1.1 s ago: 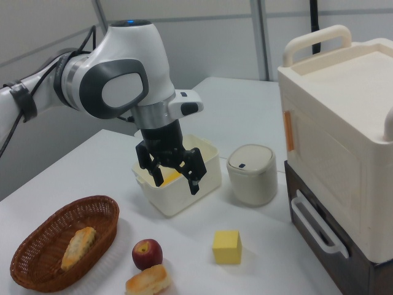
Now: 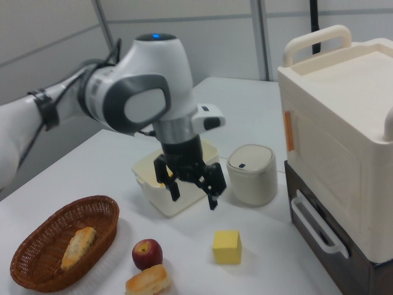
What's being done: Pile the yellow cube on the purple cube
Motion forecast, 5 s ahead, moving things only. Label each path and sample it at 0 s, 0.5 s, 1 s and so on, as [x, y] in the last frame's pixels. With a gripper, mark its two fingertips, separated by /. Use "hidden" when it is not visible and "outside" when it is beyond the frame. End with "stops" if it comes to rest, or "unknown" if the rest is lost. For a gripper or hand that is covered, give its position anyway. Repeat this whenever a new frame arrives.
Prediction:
yellow cube: [227, 247] [227, 247] [227, 247] [227, 246] [226, 244] [225, 242] [225, 239] hidden hidden hidden hidden
gripper: [213, 207]/[178, 200] [233, 225]/[199, 219] [242, 237]/[209, 233] [238, 241]/[206, 240] [239, 242]/[213, 241] [234, 237]/[216, 236] [235, 230]/[215, 227] [239, 240]/[216, 237] [228, 281]/[203, 275] outside outside

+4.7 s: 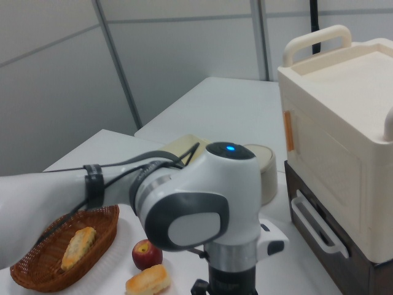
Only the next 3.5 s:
gripper: outside outside outside outside outside/[218, 293] [233, 235]/[195, 227] [196, 201]/[167, 192] [196, 195]/[168, 185]

